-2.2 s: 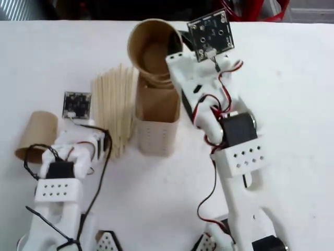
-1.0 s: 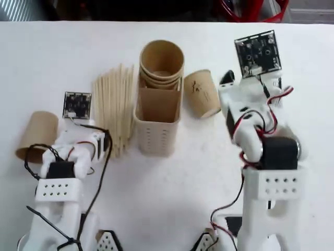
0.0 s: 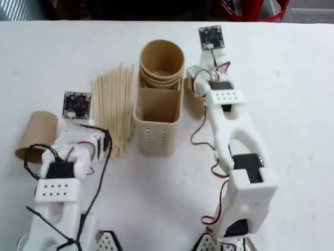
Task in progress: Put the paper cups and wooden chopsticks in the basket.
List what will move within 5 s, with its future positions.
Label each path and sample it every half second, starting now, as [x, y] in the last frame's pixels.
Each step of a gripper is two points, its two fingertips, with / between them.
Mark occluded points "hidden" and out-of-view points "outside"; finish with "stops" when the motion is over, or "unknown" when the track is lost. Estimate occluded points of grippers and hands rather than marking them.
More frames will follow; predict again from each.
brown paper cup: [202, 94] [217, 113] [219, 113] [217, 113] [221, 120] [227, 129] [236, 111] [226, 85] [195, 62] [172, 48] [159, 43]
right gripper: [201, 81]/[217, 78] [221, 96]/[233, 93] [224, 95]/[240, 93] [219, 97]/[236, 94] [223, 104]/[237, 101] [235, 111]/[242, 110] [247, 96]/[252, 95] [243, 69]/[250, 67] [217, 45]/[224, 42] [194, 33]/[200, 30] [177, 29]/[183, 27]

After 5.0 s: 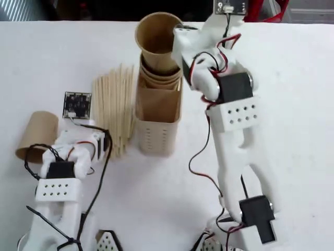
brown paper cup: [159, 43] [165, 59] [165, 62] stops
brown paper cup: [38, 137] [38, 137] [38, 137] [38, 137] [38, 137] [38, 137] [39, 136] [41, 134] [42, 135] [42, 135] [38, 125]
left gripper: [78, 144]/[83, 144] [78, 144]/[83, 144] [77, 144]/[82, 144] [62, 142]/[68, 142] [36, 149]/[42, 151] [22, 154]/[35, 164] [16, 139]/[38, 157] [23, 137]/[40, 152] [24, 136]/[40, 149] [24, 132]/[39, 142] [23, 125]/[28, 127]
right gripper: [177, 29]/[183, 27] [179, 58]/[187, 55] [181, 62]/[193, 59] [193, 81]/[208, 77] [214, 133]/[226, 129] [224, 169]/[231, 166] [230, 175]/[235, 173] [232, 176]/[237, 174] stops

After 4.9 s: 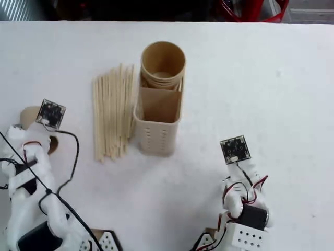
brown paper cup: [38, 131] [36, 99] [119, 85] [167, 75] [161, 72] [160, 74] [162, 68] [164, 59] [163, 61] stops
left gripper: [24, 131]/[30, 134] [17, 100]/[22, 100] [97, 84]/[102, 86] [144, 74]/[149, 76] [140, 71]/[145, 73] [139, 70]/[145, 72] [143, 59]/[150, 61] [144, 49]/[155, 48] [137, 51]/[152, 54] [107, 61]/[124, 65] [58, 82]/[74, 84]
right gripper: [232, 177]/[237, 175] [232, 177]/[237, 175] [233, 172]/[238, 171] [233, 169]/[239, 168] stops

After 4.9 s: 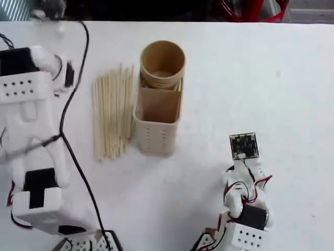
wooden chopstick: [97, 120] [97, 120] [97, 120] [96, 120] [92, 120] [93, 121] [91, 123] [90, 115] [95, 52] [134, 55] [165, 60]
wooden chopstick: [98, 120] [98, 120] [98, 120] [97, 120] [93, 120] [93, 120] [90, 122] stops
wooden chopstick: [101, 119] [101, 119] [101, 119] [99, 119] [95, 119] [95, 119] [93, 120] stops
left gripper: [55, 78]/[70, 81] [72, 97]/[86, 99] [89, 115]/[102, 118] [88, 117]/[101, 120] [86, 117]/[96, 120] [89, 118]/[97, 120] [90, 121]/[94, 122] [88, 111]/[92, 112] [91, 64]/[96, 65] [129, 64]/[135, 66] [159, 66]/[166, 70]
right gripper: [233, 169]/[239, 168] [229, 170]/[234, 169] [225, 170]/[230, 169] stops

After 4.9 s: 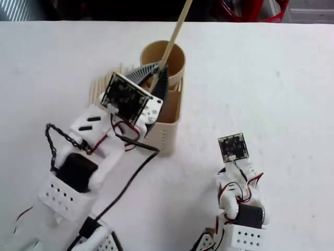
wooden chopstick: [165, 58] [164, 68] [173, 99] stops
wooden chopstick: [88, 122] [88, 122] [88, 122] [88, 122] [88, 122] [88, 122] [89, 122] [91, 124] [91, 124] [90, 96] [112, 55]
wooden chopstick: [92, 120] [92, 120] [92, 120] [92, 120] [92, 120] [92, 120] [92, 120] [94, 123] [94, 123] [92, 94] [115, 54]
left gripper: [159, 64]/[166, 67] [158, 75]/[164, 79] [134, 67]/[145, 73] [88, 92]/[102, 96] [64, 108]/[79, 110] [74, 110]/[88, 113] [83, 113]/[96, 115] [91, 115]/[98, 116] [92, 111]/[96, 112] [89, 91]/[94, 92] [111, 51]/[119, 53]

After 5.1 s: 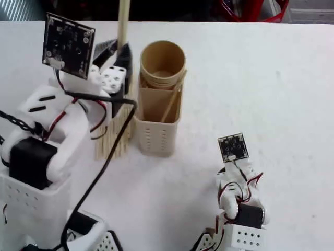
wooden chopstick: [120, 47] [156, 47] [156, 71] [169, 95] [171, 99] stops
wooden chopstick: [123, 47] [159, 47] [160, 71] [171, 107] [173, 114] stops
pile of wooden chopsticks: [115, 112] [115, 112] [115, 112] [115, 112] [115, 112] [115, 112] [115, 112] [113, 112] [109, 112] [105, 112] [104, 112]
left gripper: [118, 41]/[127, 44] [153, 45]/[162, 50] [154, 71]/[163, 76] [125, 72]/[134, 73] [73, 82]/[83, 83] [88, 107]/[101, 109] [89, 110]/[102, 112] [88, 110]/[100, 112] [83, 106]/[93, 109] [78, 102]/[87, 105] [73, 90]/[81, 93]

